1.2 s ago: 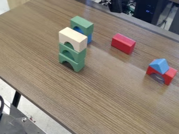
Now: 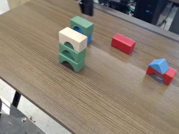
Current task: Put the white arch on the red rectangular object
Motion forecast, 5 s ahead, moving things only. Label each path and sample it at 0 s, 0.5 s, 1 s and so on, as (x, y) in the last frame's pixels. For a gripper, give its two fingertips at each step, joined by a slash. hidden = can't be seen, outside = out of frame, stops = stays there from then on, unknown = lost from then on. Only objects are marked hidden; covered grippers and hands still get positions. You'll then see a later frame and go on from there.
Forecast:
white wooden arch block: (73, 39) (73, 39) (73, 39) (73, 39) (74, 39) (74, 38) (83, 31) (105, 19) (125, 27) (127, 29) (128, 31)
black robot gripper: (88, 15)/(103, 5) (83, 19)/(98, 10) (77, 23)/(92, 15) (69, 29)/(85, 21) (68, 35)/(82, 27) (69, 41)/(81, 33) (77, 39)/(88, 31) (99, 27)/(108, 21) (120, 34)/(129, 27) (122, 36)/(131, 29) (123, 37)/(132, 30)

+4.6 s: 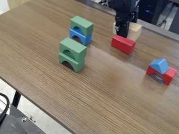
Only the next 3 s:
white wooden arch block: (127, 30) (129, 31) (129, 32) (129, 34) stops
black robot gripper: (122, 36)/(131, 29) (123, 37)/(132, 30) (124, 38)/(133, 32) (124, 40)/(132, 33) stops

